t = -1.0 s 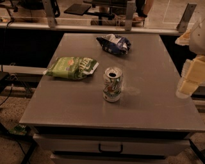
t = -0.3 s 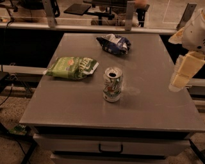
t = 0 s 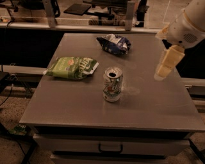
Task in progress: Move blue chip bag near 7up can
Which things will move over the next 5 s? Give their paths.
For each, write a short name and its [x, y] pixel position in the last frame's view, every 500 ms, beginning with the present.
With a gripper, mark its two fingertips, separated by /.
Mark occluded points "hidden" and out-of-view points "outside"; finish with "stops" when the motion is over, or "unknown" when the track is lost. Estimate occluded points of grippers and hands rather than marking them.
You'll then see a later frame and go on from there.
blue chip bag: [115, 45] [115, 45] [115, 45] [115, 45] [115, 45] [113, 45] [113, 45] [121, 46] [129, 47] [133, 55] [134, 64]
robot gripper: [158, 78]/[157, 36] [144, 70]/[144, 34] [129, 62]/[134, 32] [122, 59]/[128, 32] [118, 58]/[125, 33] [118, 54]/[122, 39] [120, 49]/[122, 44] [129, 47]/[131, 42] [139, 48]/[140, 43] [143, 57]/[144, 51] [144, 65]/[146, 59]

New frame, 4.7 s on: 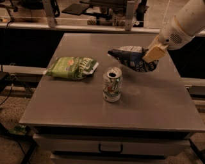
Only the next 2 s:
blue chip bag: [134, 59] [133, 67] [132, 72] [130, 77] [127, 82]
robot gripper: [145, 60]/[146, 54] [144, 68]/[146, 62] [143, 75]/[146, 63] [142, 81]/[146, 60] [140, 87]/[147, 58]

